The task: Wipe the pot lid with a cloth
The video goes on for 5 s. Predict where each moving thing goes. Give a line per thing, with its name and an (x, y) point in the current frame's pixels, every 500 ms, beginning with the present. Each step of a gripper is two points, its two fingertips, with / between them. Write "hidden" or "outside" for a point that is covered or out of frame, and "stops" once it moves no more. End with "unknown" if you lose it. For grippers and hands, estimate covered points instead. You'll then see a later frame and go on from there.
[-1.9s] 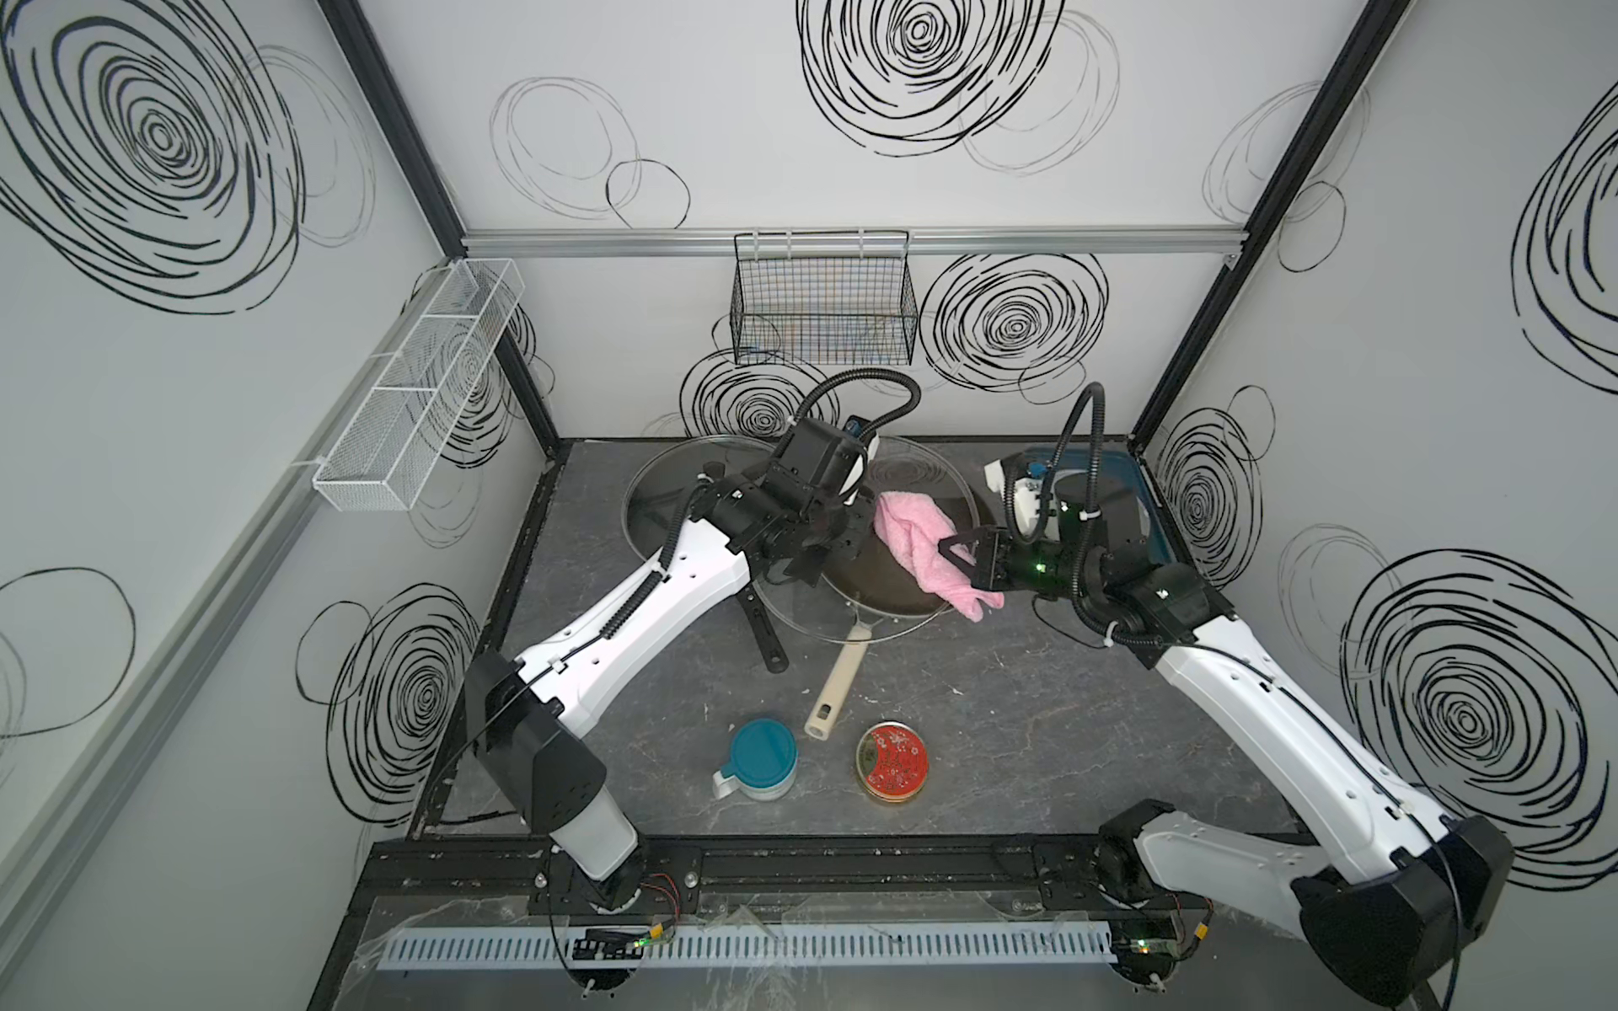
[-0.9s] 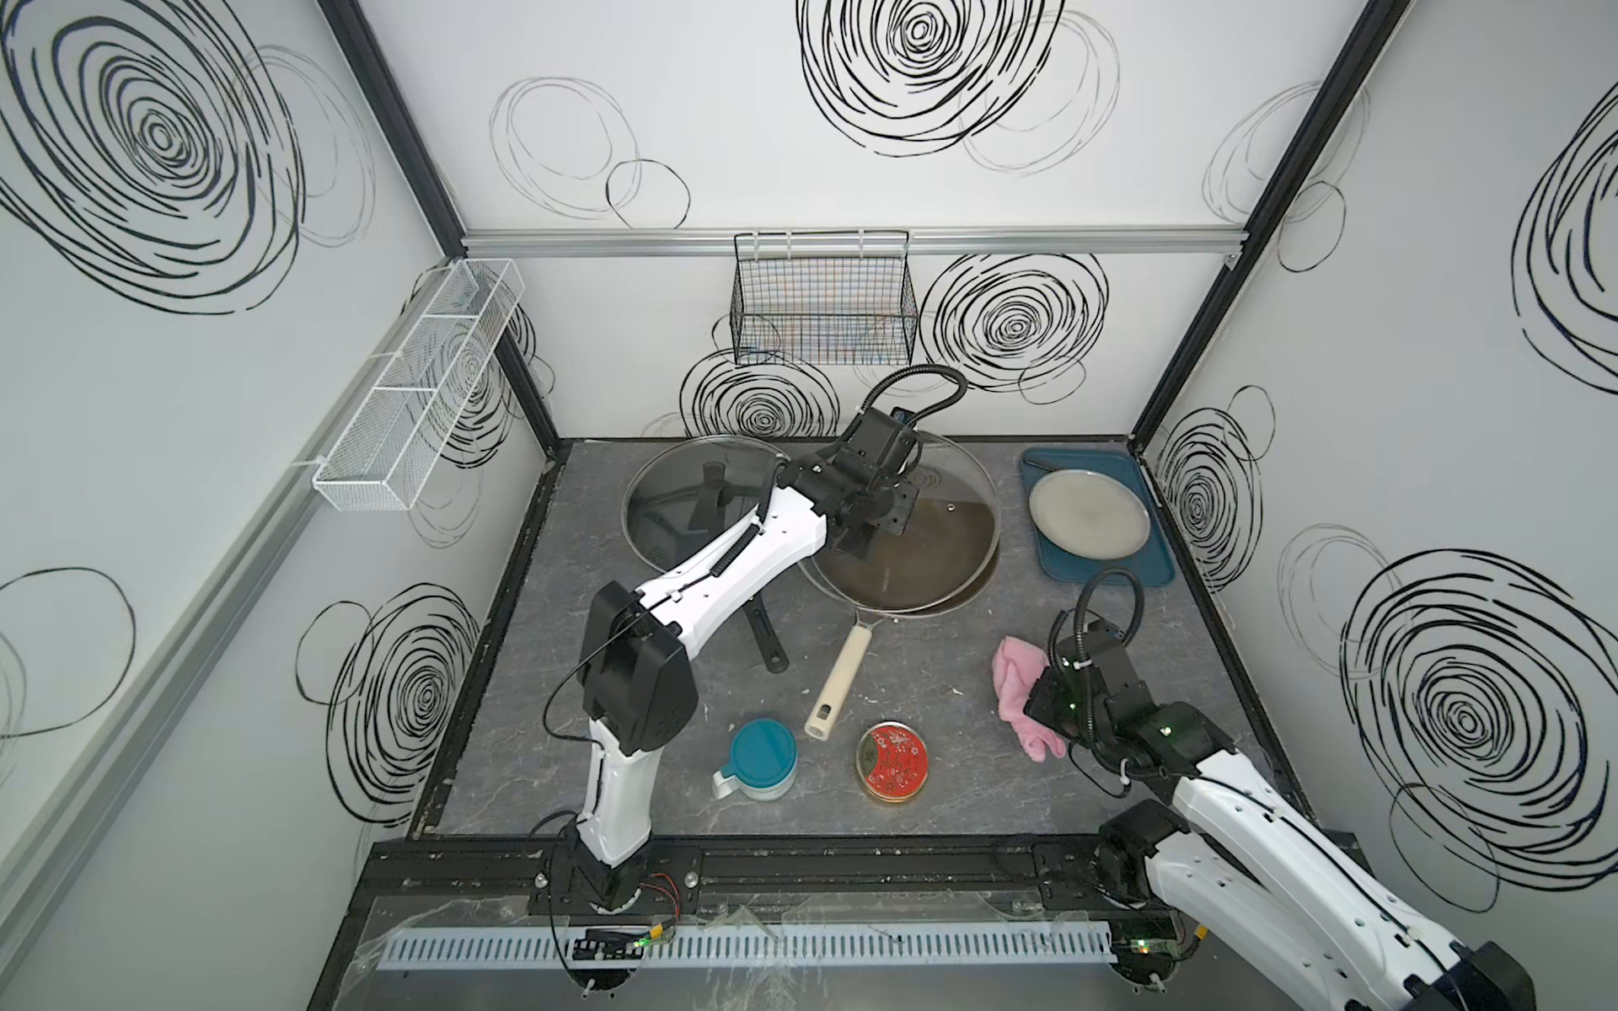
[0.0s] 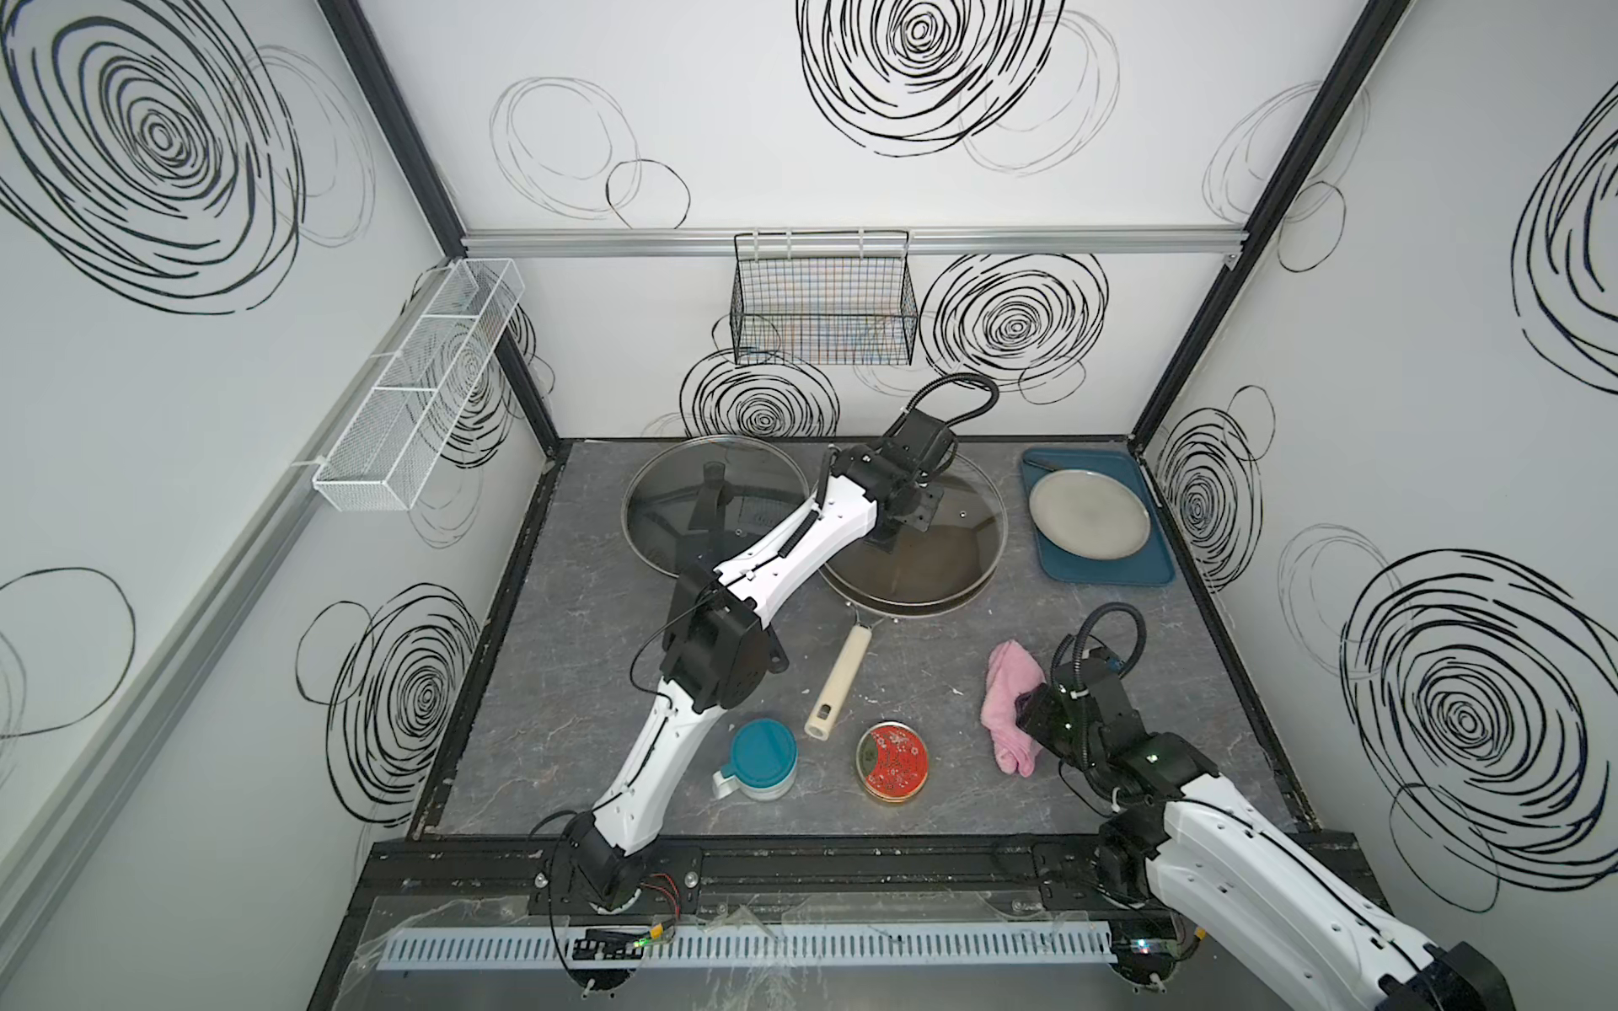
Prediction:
left gripper: (892, 511)/(915, 521) (888, 515)/(911, 525) (886, 517)/(909, 527) (885, 518)/(908, 528) (884, 518)/(909, 528) (880, 513)/(915, 526) (874, 499)/(917, 514) (777, 481)/(820, 492) (711, 482)/(754, 488) (696, 487)/(740, 490) (693, 491)/(735, 494)

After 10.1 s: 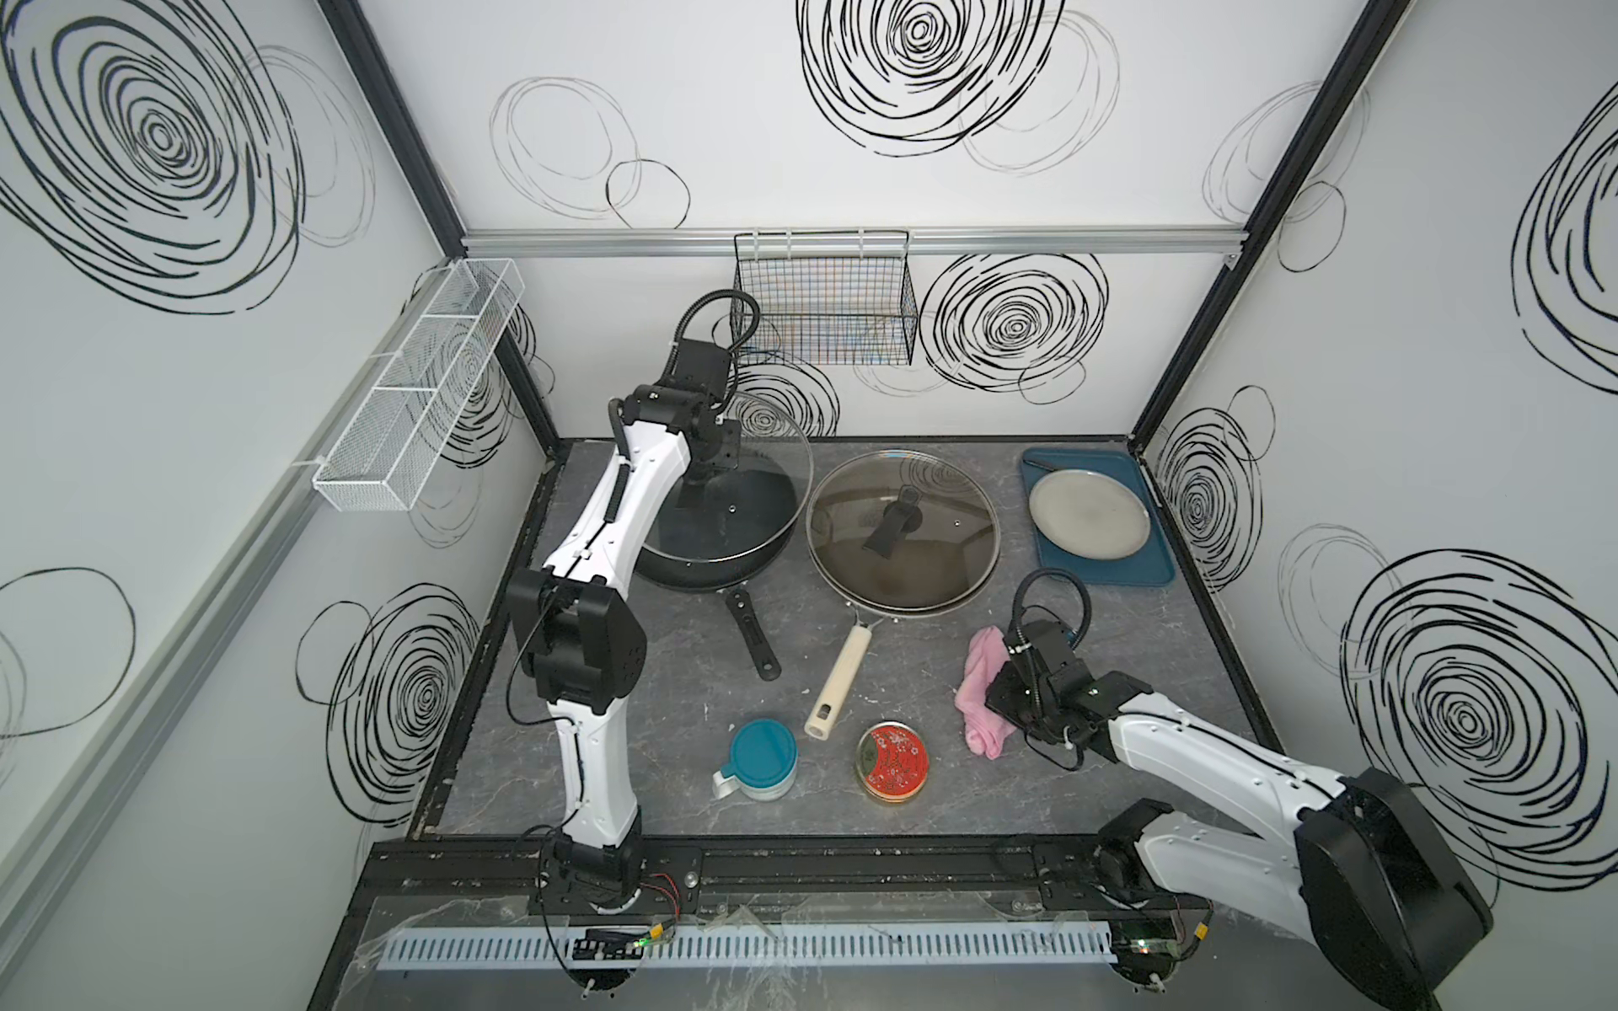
pink cloth: (986, 690) (1001, 657) (983, 559) (946, 535) (910, 514) (874, 493) (855, 457) (835, 458) (814, 468) (812, 518) (852, 503)
glass lid of the black pan: (720, 483) (726, 468) (748, 480) (765, 480) (787, 479) (811, 478) (830, 480) (838, 476) (842, 470) (819, 442) (806, 442)
left gripper: (700, 463)/(723, 465) (703, 445)/(726, 450) (726, 468)/(748, 473) (740, 472)/(761, 479) (762, 466)/(776, 479) (786, 459)/(792, 478) (807, 460)/(812, 480) (813, 454)/(818, 475) (814, 447)/(819, 468) (791, 427)/(796, 447) (779, 425)/(784, 445)
right gripper: (991, 687)/(988, 700) (1006, 660)/(1004, 672) (991, 561)/(988, 571) (955, 540)/(953, 550) (919, 518)/(916, 528) (882, 496)/(880, 506) (863, 460)/(860, 470) (846, 461)/(844, 472) (829, 473)/(827, 483) (824, 521)/(822, 531) (867, 505)/(865, 516)

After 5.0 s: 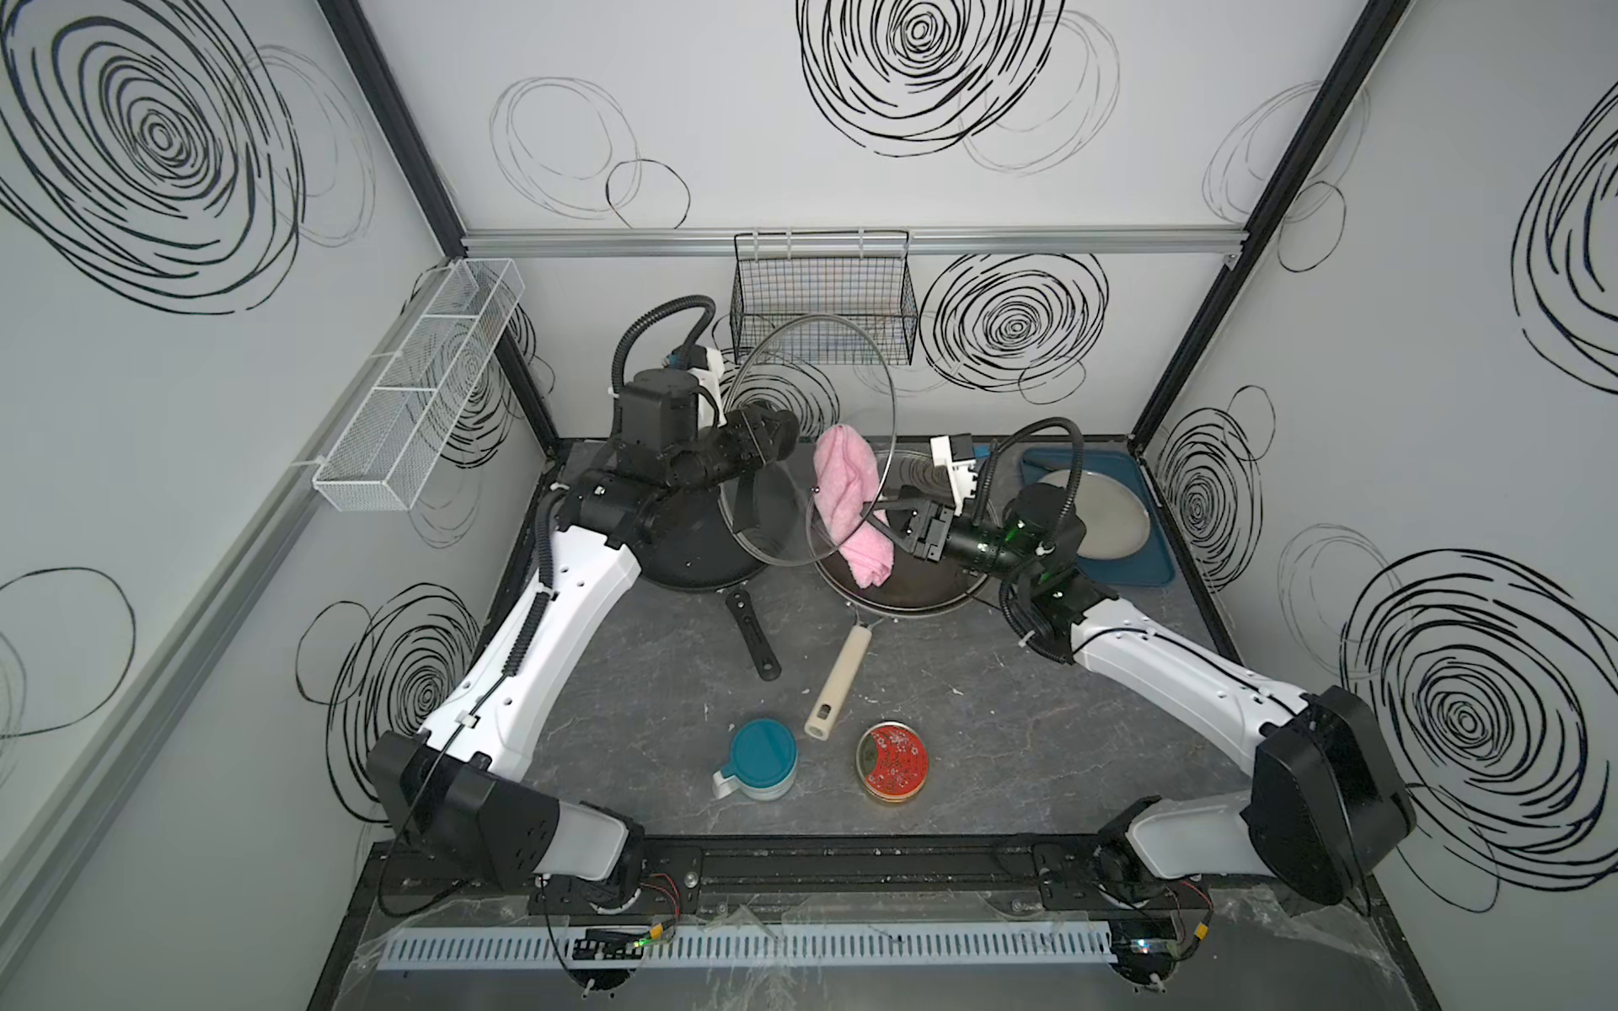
pink cloth: (852, 503) (856, 438) (827, 442) (824, 479) (855, 463) (859, 423) (833, 419) (813, 431) (801, 455) (799, 498) (809, 500)
glass lid of the black pan: (806, 442) (819, 461) (826, 465) (821, 454) (811, 452) (823, 465) (840, 471) (844, 464) (841, 455) (827, 442) (801, 432)
left gripper: (779, 425)/(784, 445) (791, 441)/(796, 462) (800, 445)/(805, 466) (793, 436)/(798, 456) (783, 432)/(788, 452) (796, 444)/(801, 464) (815, 448)/(820, 469) (817, 441)/(822, 462) (814, 433)/(819, 453) (801, 422)/(806, 442) (776, 412)/(781, 432)
right gripper: (867, 505)/(865, 516) (867, 438)/(865, 448) (836, 441)/(834, 451) (832, 475)/(830, 485) (867, 465)/(865, 475) (872, 421)/(869, 431) (846, 417)/(843, 427) (826, 431)/(823, 441) (809, 454)/(807, 464) (796, 488)/(794, 498) (819, 498)/(817, 508)

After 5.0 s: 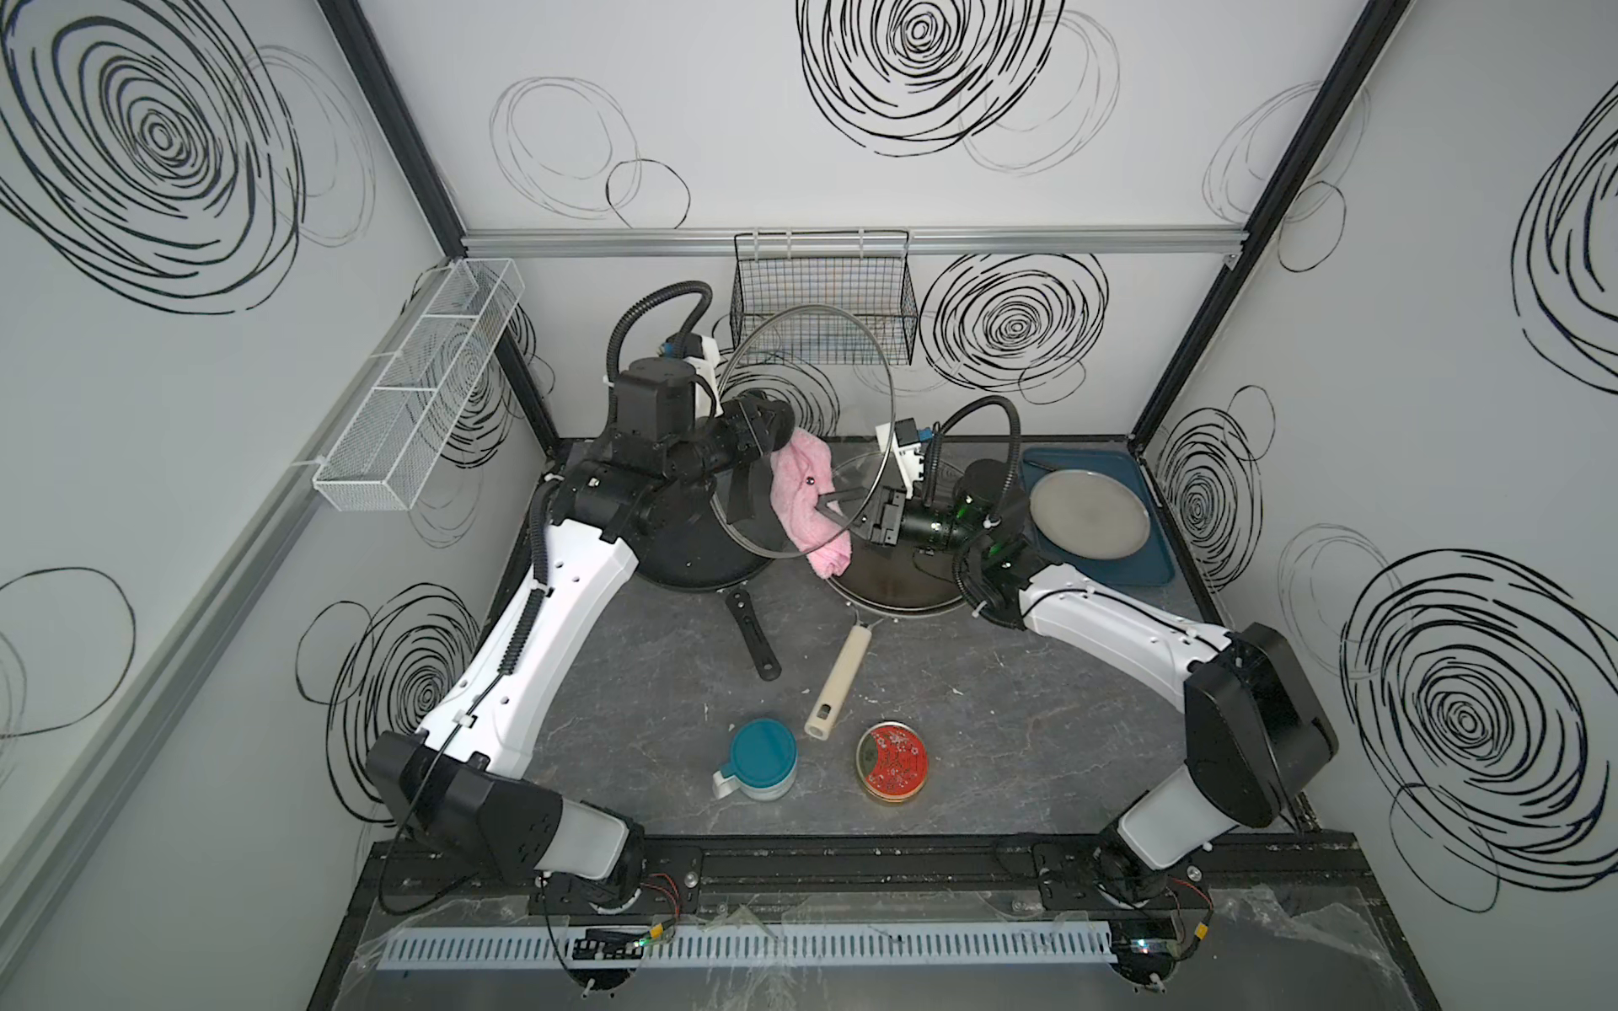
pink cloth: (809, 500) (832, 478) (851, 421) (834, 405) (810, 414) (796, 468) (804, 495) (834, 485) (844, 420) (822, 422) (803, 459)
glass lid of the black pan: (801, 432) (799, 432) (801, 441) (824, 454) (839, 456) (839, 450) (817, 440) (809, 435) (827, 442) (842, 452) (840, 437)
left gripper: (776, 412)/(781, 432) (771, 415)/(776, 435) (775, 423)/(780, 443) (800, 435)/(806, 455) (812, 433)/(817, 454) (812, 427)/(817, 447) (791, 420)/(796, 440) (784, 417)/(789, 437) (801, 425)/(806, 445) (817, 432)/(822, 452) (812, 419)/(817, 439)
right gripper: (819, 498)/(817, 508) (842, 478)/(839, 488) (861, 421)/(858, 431) (844, 401)/(842, 411) (820, 411)/(818, 421) (801, 465)/(799, 475) (814, 485)/(812, 495) (844, 485)/(842, 495) (857, 417)/(854, 427) (834, 420)/(832, 430) (816, 456)/(813, 466)

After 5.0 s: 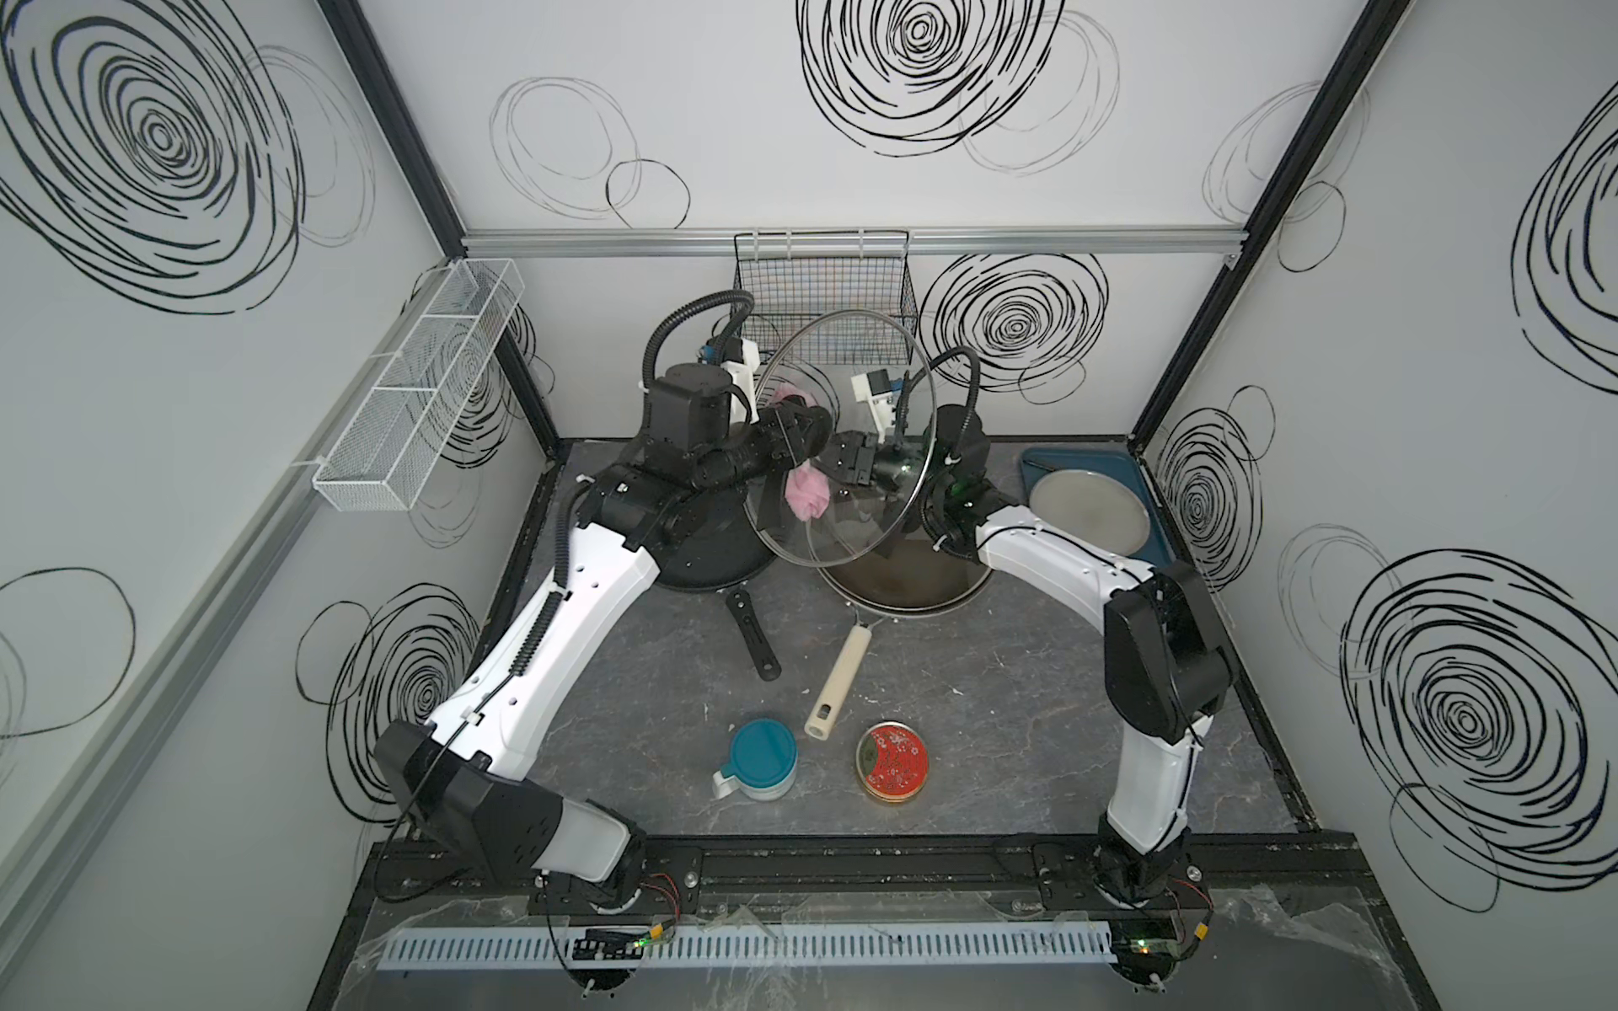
pink cloth: (801, 455) (825, 514) (901, 528) (844, 571) (872, 535) (875, 496) (849, 472) (833, 462) (841, 465) (854, 486) (826, 544)
glass lid of the black pan: (842, 437) (812, 429) (795, 482) (814, 518) (814, 523) (822, 531) (830, 550) (828, 558) (817, 556) (784, 532) (784, 500)
left gripper: (814, 420)/(819, 440) (785, 411)/(790, 431) (769, 472)/(786, 483) (786, 511)/(806, 521) (785, 516)/(805, 526) (792, 523)/(812, 533) (800, 539)/(820, 549) (800, 545)/(820, 555) (790, 546)/(810, 556) (758, 522)/(778, 532) (758, 492)/(779, 503)
right gripper: (814, 452)/(812, 463) (837, 509)/(835, 519) (908, 523)/(906, 533) (852, 564)/(849, 574) (883, 529)/(880, 539) (887, 491)/(885, 501) (858, 464)/(856, 474) (840, 454)/(838, 464) (848, 457)/(846, 467) (868, 479)/(866, 489) (837, 534)/(834, 545)

